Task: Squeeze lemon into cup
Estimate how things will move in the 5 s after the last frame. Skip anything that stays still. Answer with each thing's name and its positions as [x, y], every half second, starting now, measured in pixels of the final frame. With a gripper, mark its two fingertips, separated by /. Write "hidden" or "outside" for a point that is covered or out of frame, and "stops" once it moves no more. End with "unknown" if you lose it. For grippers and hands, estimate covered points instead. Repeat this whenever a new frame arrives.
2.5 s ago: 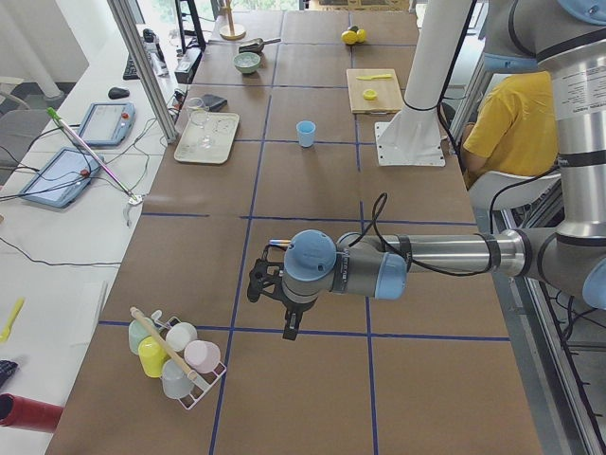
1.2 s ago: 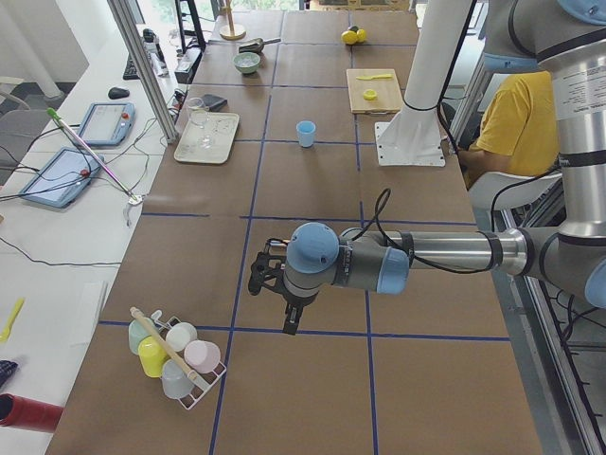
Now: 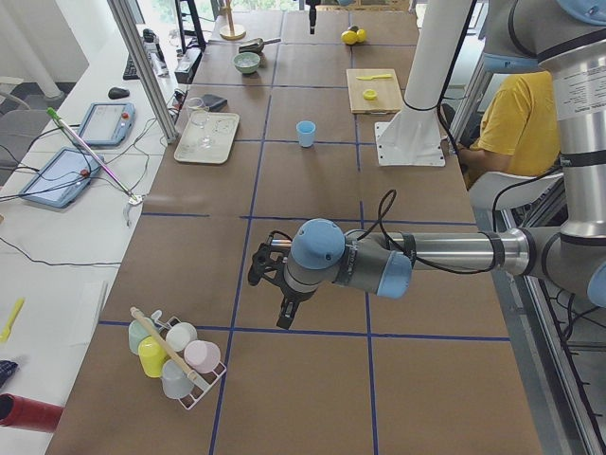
robot's right gripper: [311, 35]/[311, 29] [319, 51]/[320, 45] [334, 69]/[336, 62] [349, 83]/[351, 75] [356, 90]/[357, 81] [360, 96]/[361, 85] [363, 98]/[363, 87] [364, 100]/[365, 89] [368, 102]/[369, 90] stops

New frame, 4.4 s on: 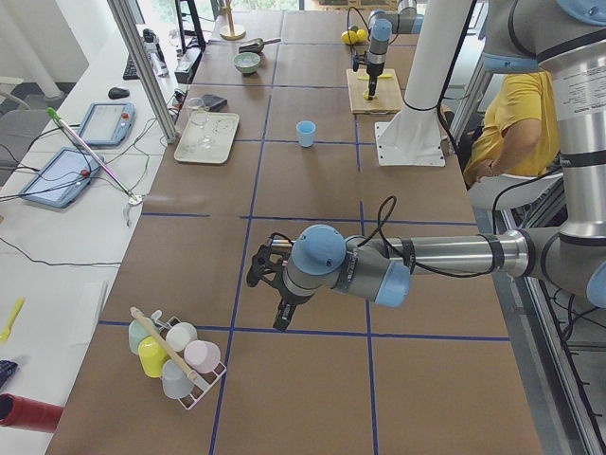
yellow lemon slice: [369, 93] [369, 93] [369, 93] [369, 93] [367, 93] [356, 94] [344, 95] [333, 97] [320, 108] [308, 118] [306, 123]
robot's right gripper: [369, 102]/[369, 91] [368, 101]/[369, 92] [368, 100]/[368, 93] [368, 96]/[369, 89] [367, 94]/[368, 87] [359, 92]/[361, 85] [348, 95]/[350, 90] [328, 102]/[332, 97] [310, 113]/[315, 108] [303, 124]/[308, 119] [302, 127]/[307, 121]

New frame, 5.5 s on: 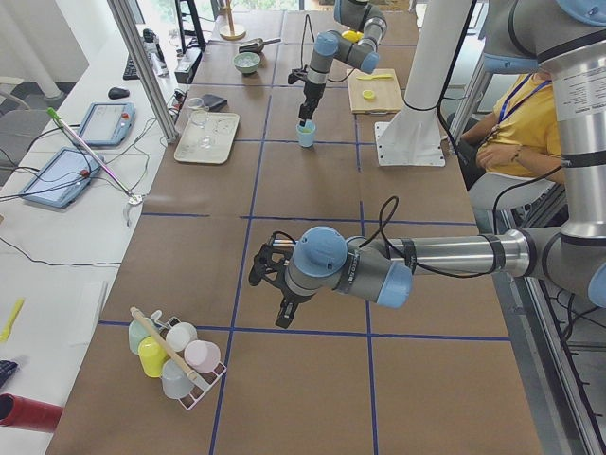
metal muddler with black tip: [300, 245] [300, 245] [300, 245] [300, 245] [300, 245] [300, 244] [300, 242] [298, 227] [295, 189] [291, 138] [290, 116]
robot's left gripper: [282, 317]/[295, 284] [281, 316]/[293, 283] [265, 286]/[276, 257] [266, 258]/[272, 232] [276, 254]/[279, 232] [282, 253]/[286, 234] [285, 248]/[286, 241] [282, 228]/[284, 221] [274, 171]/[277, 165] [274, 113]/[278, 108] [274, 80]/[278, 75]
robot's right gripper: [301, 128]/[308, 121] [301, 126]/[309, 118] [298, 102]/[305, 94] [294, 74]/[298, 65] [295, 59]/[297, 50] [296, 55]/[297, 47] [296, 55]/[298, 47] [295, 52]/[297, 45] [294, 49]/[296, 41] stops

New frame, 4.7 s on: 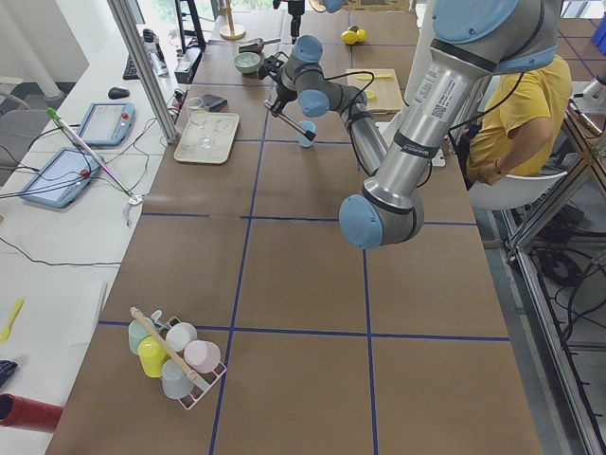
metal muddler with black tip: [290, 121] [290, 113] [291, 104] [292, 99] [294, 106] [296, 112] [296, 115] [296, 117] [290, 106] [283, 93] [277, 103]
robot's left gripper: [274, 98]/[279, 93] [276, 82]/[280, 77] [279, 87]/[282, 83] [283, 93]/[287, 89] [288, 98]/[292, 94] [288, 105]/[292, 101] [288, 108]/[292, 103] [288, 109]/[292, 105] [289, 98]/[293, 94] [285, 68]/[289, 64] [261, 95]/[266, 92]

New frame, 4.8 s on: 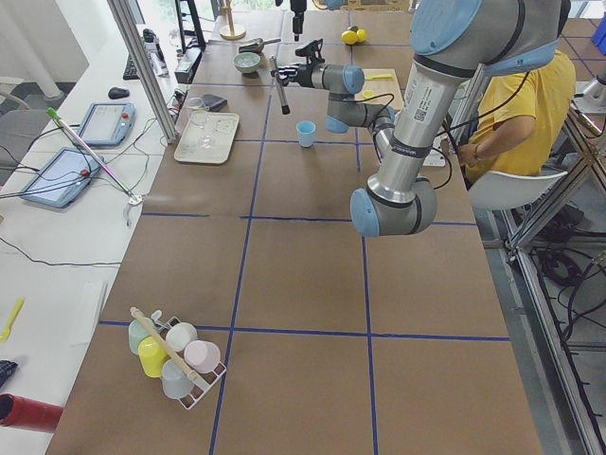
metal muddler with black tip: [279, 85] [273, 131] [266, 176] [276, 201] [291, 222] [305, 242] [307, 247] stops
robot's left gripper: [270, 77]/[275, 74] [250, 124]/[255, 121] [249, 183]/[252, 177] [279, 238]/[280, 232] [286, 252]/[286, 246] [292, 252]/[293, 246] [292, 252]/[293, 246] [291, 254]/[292, 248] [291, 256]/[293, 245] [272, 245]/[278, 225] [248, 257]/[259, 231]
robot's right gripper: [296, 43]/[300, 36] [296, 43]/[300, 35] [296, 43]/[299, 36] [296, 43]/[299, 36] [296, 43]/[299, 36] [296, 43]/[299, 36] [296, 43]/[299, 36] [296, 43]/[299, 36] [296, 43]/[299, 36] [296, 38]/[298, 31] [297, 24]/[297, 16]

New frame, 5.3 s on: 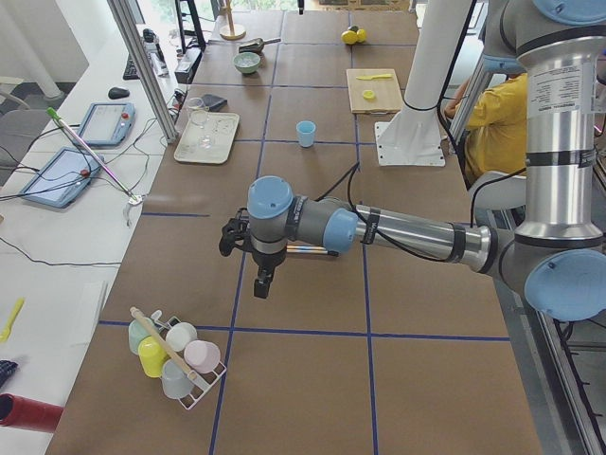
robot's left gripper: [261, 291]/[271, 261] [281, 322]/[289, 289] [283, 321]/[290, 288] [286, 322]/[291, 289] [278, 320]/[286, 287] [278, 322]/[285, 289] [281, 326]/[288, 293] stops

